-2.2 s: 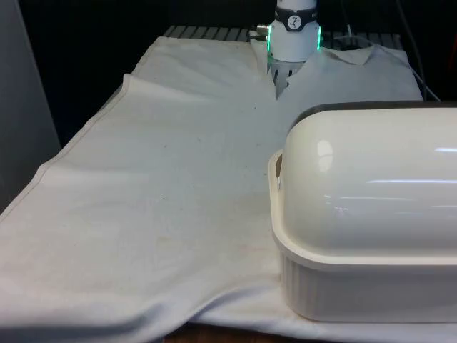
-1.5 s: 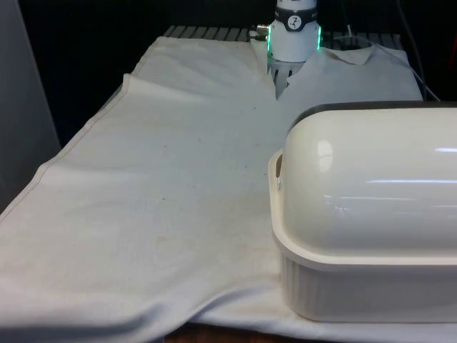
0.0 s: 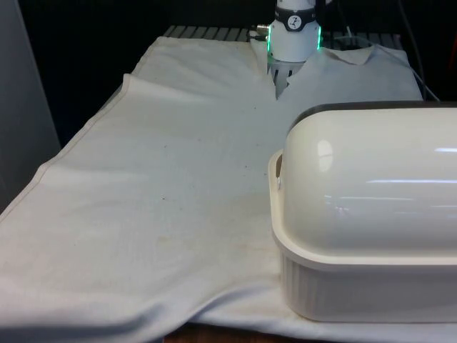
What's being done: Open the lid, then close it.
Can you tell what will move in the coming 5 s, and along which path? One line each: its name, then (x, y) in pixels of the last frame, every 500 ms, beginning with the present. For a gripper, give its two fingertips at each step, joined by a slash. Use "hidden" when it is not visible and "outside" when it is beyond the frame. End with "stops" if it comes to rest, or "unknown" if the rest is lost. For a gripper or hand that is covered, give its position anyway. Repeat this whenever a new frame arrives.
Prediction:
black robot gripper: (318, 24)/(323, 24) (326, 40)/(330, 40) (333, 55)/(338, 55) (340, 73)/(345, 73) (346, 94)/(351, 94) (352, 116)/(358, 116) (357, 122)/(363, 122) (361, 124)/(367, 124) (366, 128)/(372, 128) (369, 128)/(375, 128) (372, 125)/(378, 125)

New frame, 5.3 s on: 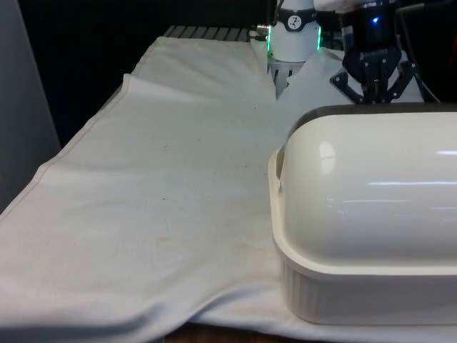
translucent gray box lid: (383, 140) (382, 141) (383, 143) (386, 147) (387, 149) (387, 149) (387, 149) (387, 149) (387, 149) (386, 148) (385, 145)
black robot gripper: (374, 123)/(380, 123) (381, 114)/(386, 114) (387, 108)/(393, 108) (393, 107)/(399, 106) (396, 102)/(403, 101) (400, 83)/(408, 82) (412, 68)/(420, 67) (428, 77)/(436, 75) (432, 92)/(439, 91) (427, 103)/(434, 102) (422, 109)/(429, 109)

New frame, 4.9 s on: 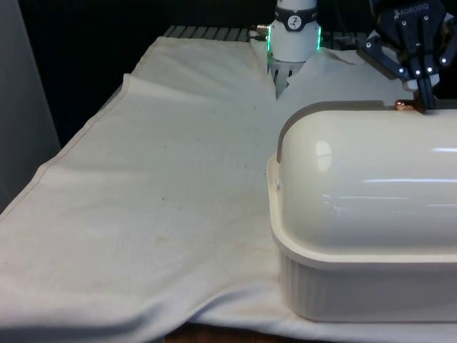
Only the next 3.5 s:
black robot gripper: (423, 111)/(431, 111) (415, 101)/(422, 100) (409, 108)/(416, 108) (397, 110)/(403, 110) (381, 109)/(387, 109) (365, 109)/(370, 109) (345, 111)/(350, 111) (328, 112)/(333, 112)

